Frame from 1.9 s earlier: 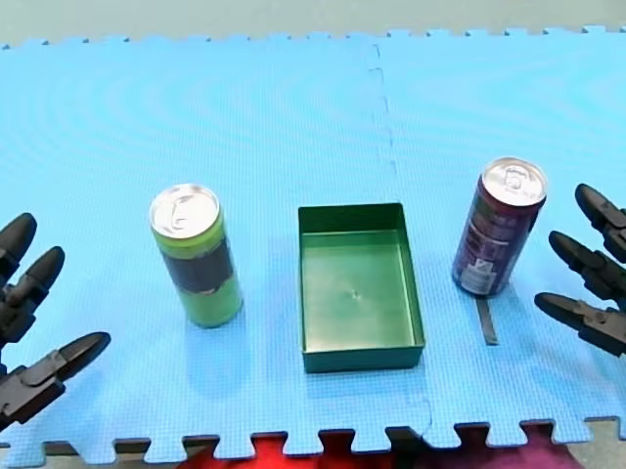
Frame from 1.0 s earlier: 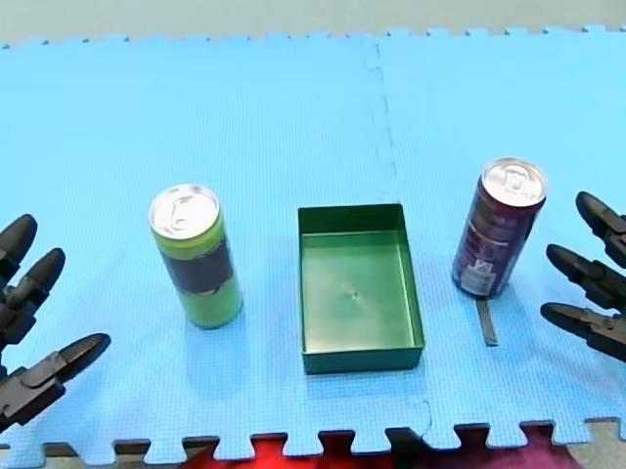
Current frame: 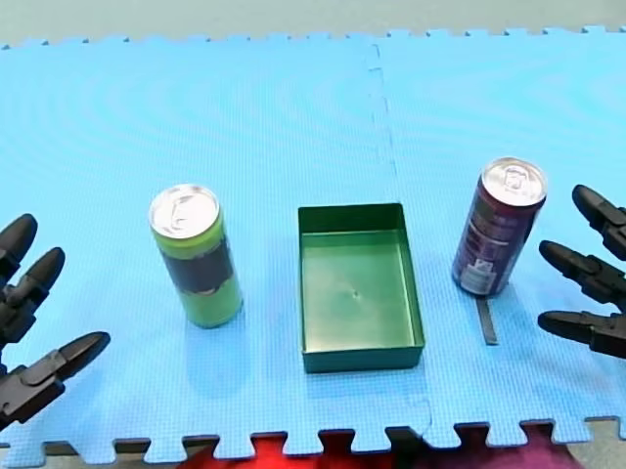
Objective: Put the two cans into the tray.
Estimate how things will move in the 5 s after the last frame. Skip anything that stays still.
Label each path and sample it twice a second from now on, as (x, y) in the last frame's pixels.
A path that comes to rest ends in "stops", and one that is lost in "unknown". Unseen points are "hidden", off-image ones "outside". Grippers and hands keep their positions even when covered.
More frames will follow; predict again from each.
robot's left hand: (72, 285) (72, 284) (73, 284) (70, 283) (67, 284) (56, 287) (46, 288) (44, 288) (41, 287) stops
robot's right hand: (543, 278) (534, 268) (528, 263) (524, 256) (520, 250) (518, 243) (517, 237) (516, 236) (514, 235) (502, 237) (499, 231)

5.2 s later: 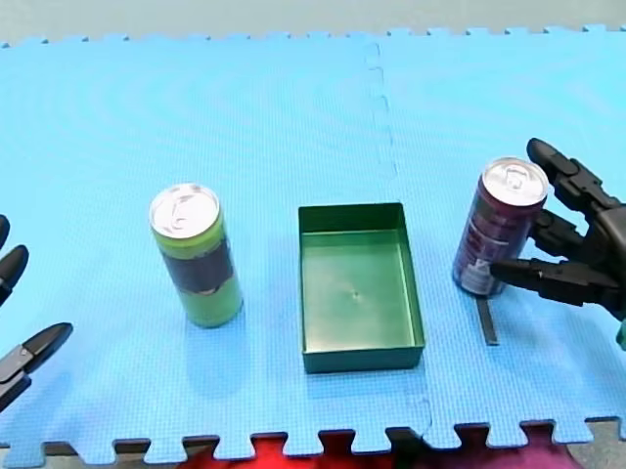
purple can: (497, 229) (497, 229) (496, 230) (493, 229) (494, 229) (513, 213) (509, 202) (506, 191) (494, 177) (475, 166) (451, 154)
robot's left hand: (37, 284) (35, 282) (34, 282) (33, 282) (34, 283) (32, 284) (31, 284) (34, 285) (36, 284) (53, 280) (62, 280)
robot's right hand: (497, 229) (492, 227) (482, 227) (477, 226) (480, 216) (503, 199) (502, 198) (497, 172) (483, 155) (460, 145) (436, 135)

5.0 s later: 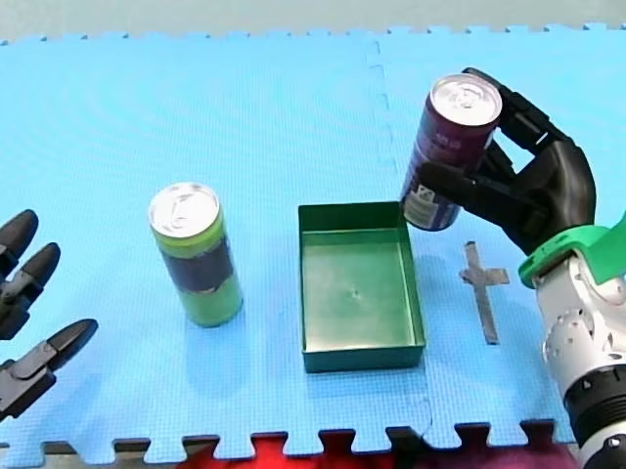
purple can: (449, 153) (438, 144) (418, 139) (398, 142) (388, 148) (382, 169) (380, 178) (378, 185) (378, 190) (378, 197) (378, 199)
robot's right hand: (435, 133) (426, 118) (405, 116) (374, 124) (364, 131) (357, 148) (356, 158) (353, 166) (353, 170) (354, 177) (353, 178)

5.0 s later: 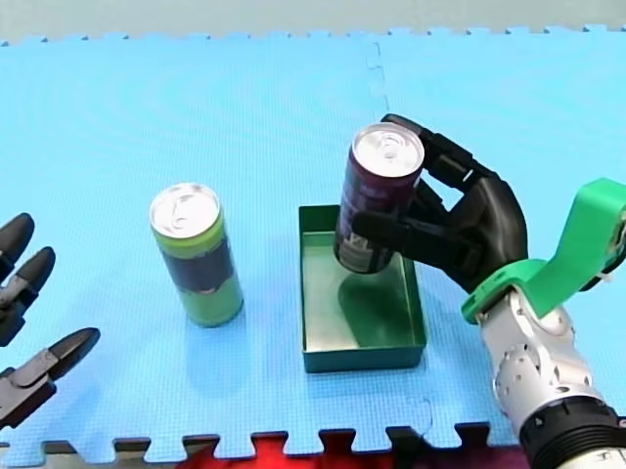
purple can: (378, 198) (379, 208) (380, 217) (381, 223) (380, 219) (379, 208) (379, 203) (383, 210) (385, 216) (384, 218) (380, 218)
robot's right hand: (353, 177) (354, 187) (357, 197) (357, 203) (356, 200) (355, 189) (356, 186) (361, 193) (365, 197) (364, 199) (360, 199)

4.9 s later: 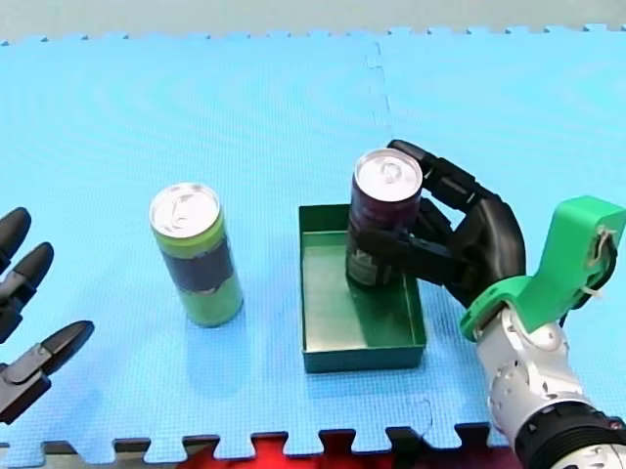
purple can: (381, 218) (376, 220) (371, 223) (368, 224) (362, 224) (356, 225) (352, 227) (345, 232) stops
robot's left hand: (57, 279) (56, 278) (55, 278) (52, 278) (49, 276) (47, 275) (47, 275) (46, 278) (43, 279) (37, 282) (25, 282)
robot's right hand: (360, 199) (358, 202) (354, 200) (348, 202) (346, 202) (345, 202) (342, 205) (338, 215) (340, 216) (346, 219) (373, 207)

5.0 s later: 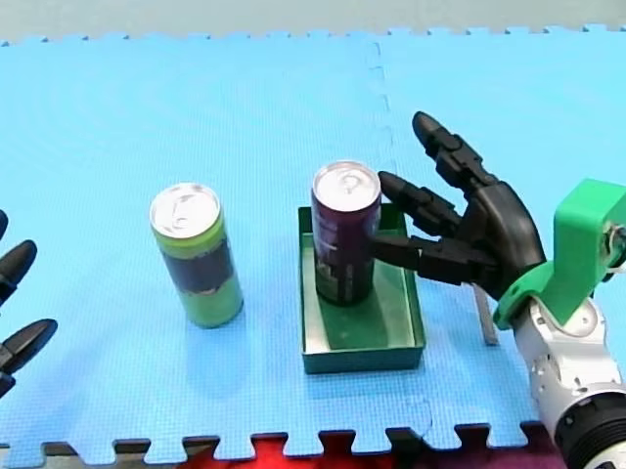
robot's left hand: (25, 282) (14, 277) (11, 277) (6, 276) (9, 270) (30, 266) (120, 258) (135, 259) (142, 278) (146, 282) (148, 279)
robot's right hand: (373, 207) (392, 200) (419, 203) (474, 219) (529, 227) (538, 235) (526, 240) (513, 237) stops

